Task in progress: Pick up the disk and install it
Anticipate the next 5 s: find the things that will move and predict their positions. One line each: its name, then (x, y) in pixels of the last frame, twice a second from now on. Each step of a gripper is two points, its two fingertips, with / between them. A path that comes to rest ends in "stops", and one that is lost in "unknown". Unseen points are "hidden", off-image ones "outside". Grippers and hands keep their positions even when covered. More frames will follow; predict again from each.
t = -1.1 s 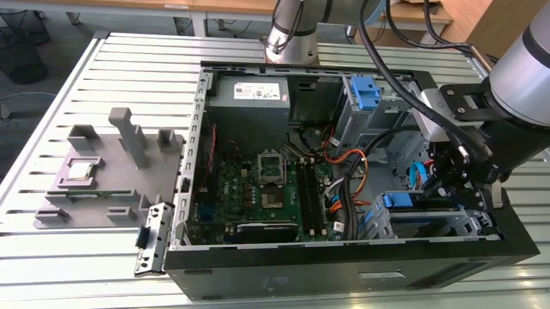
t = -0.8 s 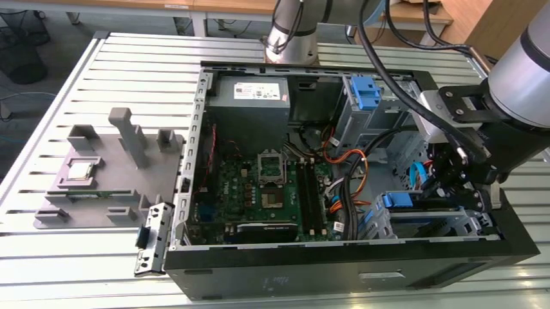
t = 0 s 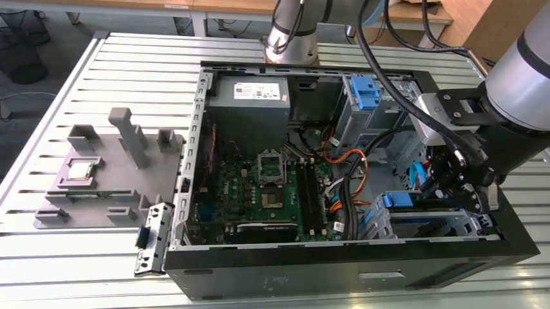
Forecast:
SATA power cable with black connector: (425, 180) (426, 179) (427, 178) (428, 177) (429, 175) (430, 174) (431, 173) stops
gripper: (427, 191)/(429, 195) (427, 191)/(429, 195) (427, 191)/(428, 195) (426, 189)/(429, 198) (430, 185)/(434, 194) (433, 181)/(437, 190) (433, 181)/(437, 190) (434, 181)/(438, 190) (434, 180)/(438, 189) (438, 180)/(442, 189) (440, 180)/(444, 189)

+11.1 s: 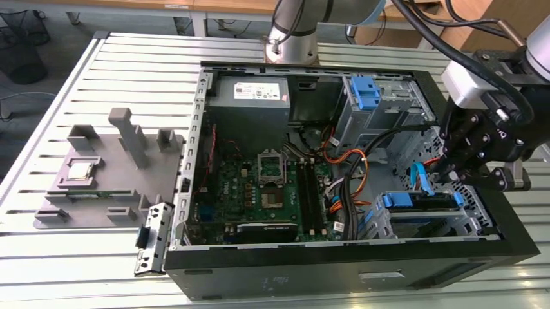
SATA power cable with black connector: (431, 167) (432, 166) (432, 165) (432, 164) (432, 163) (431, 162) (431, 161) (431, 160) (435, 159) (439, 158) (442, 158)
gripper: (436, 171)/(440, 180) (436, 170)/(440, 179) (437, 168)/(441, 177) (438, 167)/(442, 176) (436, 163)/(440, 172) (434, 158)/(437, 166) (434, 155)/(438, 164) (437, 154)/(440, 162) (441, 152)/(445, 160) (445, 151)/(448, 159) (449, 151)/(453, 159)

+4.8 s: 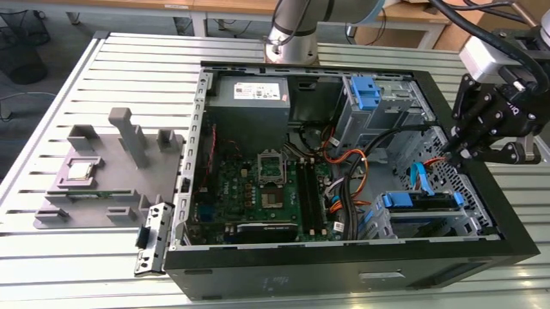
SATA power cable with black connector: (441, 158) (443, 158) (444, 159) (444, 160) (442, 161) (439, 162) (436, 162) (433, 164) (432, 165) (433, 168) (435, 172)
gripper: (447, 151)/(451, 159) (452, 151)/(456, 159) (456, 151)/(460, 159) (455, 154)/(458, 162) (453, 156)/(457, 164) (451, 157)/(454, 165) (446, 157)/(450, 165) (441, 158)/(445, 166) (440, 160)/(443, 168) (441, 165)/(445, 173) (444, 170)/(447, 179)

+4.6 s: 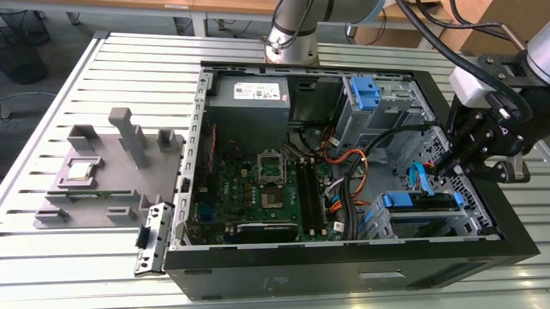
SATA power cable with black connector: (433, 169) (436, 172) (437, 175) (437, 176) stops
gripper: (442, 166)/(445, 174) (444, 171)/(448, 180) (445, 174)/(449, 182) (446, 176)/(449, 184) (446, 178)/(450, 186) (446, 178)/(450, 186) (447, 180)/(449, 184) (447, 180)/(449, 184) (447, 180)/(449, 184) (446, 182)/(448, 186) (451, 183)/(453, 187)

